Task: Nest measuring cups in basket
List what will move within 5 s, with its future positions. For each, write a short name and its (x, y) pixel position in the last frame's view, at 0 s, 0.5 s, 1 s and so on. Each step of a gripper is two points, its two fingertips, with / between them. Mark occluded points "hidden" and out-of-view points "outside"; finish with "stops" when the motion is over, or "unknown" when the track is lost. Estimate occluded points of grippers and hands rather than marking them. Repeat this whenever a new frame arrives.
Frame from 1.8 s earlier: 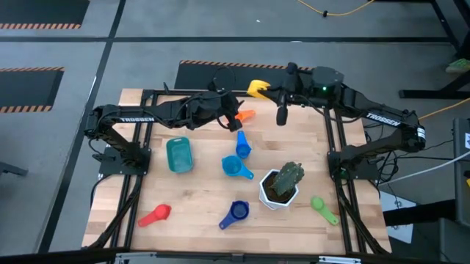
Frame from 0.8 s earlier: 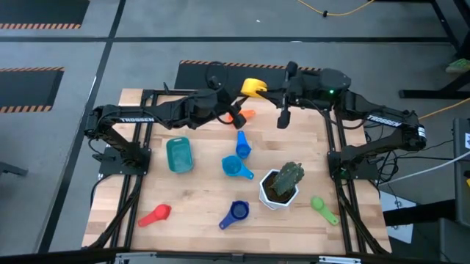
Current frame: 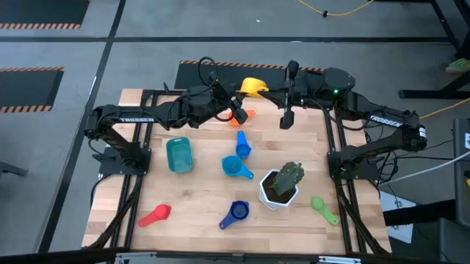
yellow measuring cup: (254, 87) (253, 86) (252, 93) (250, 103) (245, 121) (239, 140) (242, 147) (238, 161) (236, 167) stops
robot's left gripper: (245, 82)/(250, 87) (245, 81)/(247, 83) (245, 82)/(246, 83) (244, 93)/(244, 93) (233, 133)/(233, 133) (230, 143)/(231, 143) (238, 140)/(238, 140) (232, 154)/(232, 155) (230, 158)/(230, 159) stops
robot's right gripper: (259, 91)/(259, 90) (258, 92)/(258, 91) (257, 98)/(257, 95) (272, 107)/(272, 97) (301, 109)/(303, 100) (293, 119)/(295, 110) stops

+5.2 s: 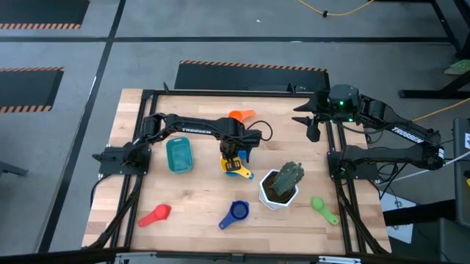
navy measuring cup: (236, 213) (236, 213) (236, 213) (236, 213) (236, 213) (236, 213) (236, 213) (236, 214) (236, 212) (234, 194) (232, 172)
robot's left gripper: (228, 156)/(228, 156) (229, 157)/(229, 158) (228, 155)/(229, 159) (232, 159)/(233, 164) (244, 182)/(244, 187) (244, 191)/(244, 196) (244, 198)/(243, 203) (243, 199)/(242, 204) (242, 201)/(242, 201) (232, 168)/(232, 168) (221, 158)/(221, 158)

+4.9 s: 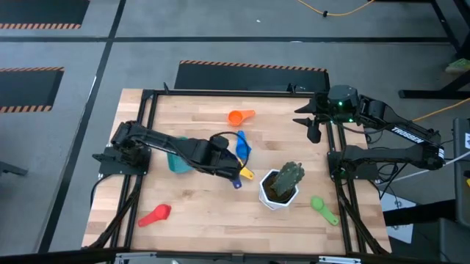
robot's left gripper: (220, 157)/(220, 157) (225, 161)/(225, 161) (226, 160)/(226, 160) (225, 160)/(227, 160) (224, 160)/(228, 162) (237, 183)/(239, 185) (243, 162)/(244, 164) (231, 118)/(232, 119) (221, 100)/(225, 103) (225, 108)/(229, 110) (227, 114)/(231, 116)

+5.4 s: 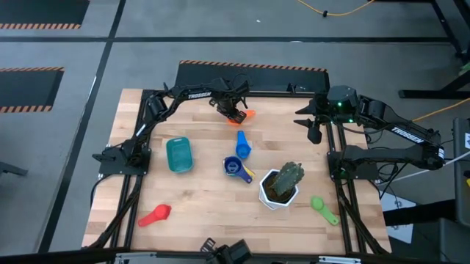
orange measuring cup: (239, 117) (238, 120) (239, 123) (240, 127) (244, 155) (240, 163) (239, 168) stops
robot's left gripper: (228, 117)/(231, 119) (229, 117)/(230, 118) (230, 112)/(230, 112) (233, 119)/(233, 119) (237, 142)/(237, 142) (235, 151)/(235, 151) (234, 156)/(234, 156) (232, 157)/(232, 158) (232, 155)/(233, 159) (233, 154)/(234, 158) (236, 143)/(238, 147)

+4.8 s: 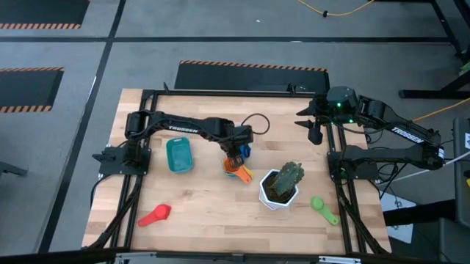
small bright blue measuring cup: (243, 146) (243, 146) (250, 149) (263, 153) (264, 153) (264, 153) (264, 153) (264, 153) (264, 153) (264, 153) (262, 150)
robot's left gripper: (236, 149)/(237, 153) (237, 142)/(239, 145) (236, 145)/(238, 148) (235, 148)/(237, 151) (236, 140)/(238, 144) (220, 121)/(221, 126) (209, 138)/(210, 141) stops
robot's right gripper: (295, 123)/(297, 115) (295, 123)/(297, 115) (295, 123)/(297, 115) (294, 123)/(295, 115) (293, 124)/(295, 117) (289, 125)/(291, 119) (279, 133)/(281, 127) (274, 145)/(278, 141) (270, 156)/(273, 152) (269, 157)/(272, 153) (267, 157)/(270, 154)

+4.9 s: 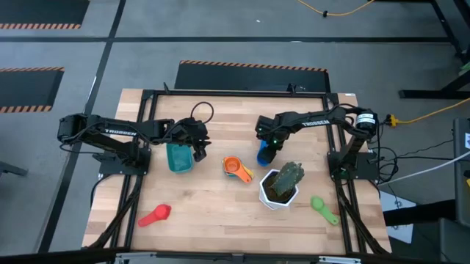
small bright blue measuring cup: (264, 153) (254, 137) (244, 121) (234, 106) (231, 96) (228, 89) (230, 92) (228, 102) (226, 108) stops
robot's left gripper: (210, 139)/(211, 142) (210, 139)/(211, 142) (210, 139)/(211, 142) (216, 133)/(218, 137) (216, 100)/(219, 102) (217, 101)/(220, 103) (220, 101)/(224, 106) (219, 98)/(223, 103) (219, 96)/(223, 101) stops
robot's right gripper: (267, 158)/(270, 153) (266, 155)/(266, 154) (253, 139)/(253, 138) (239, 105)/(240, 105) (238, 91)/(239, 91) (233, 92)/(234, 91) (235, 96)/(236, 95) (234, 107)/(235, 106) (230, 109)/(230, 108) stops

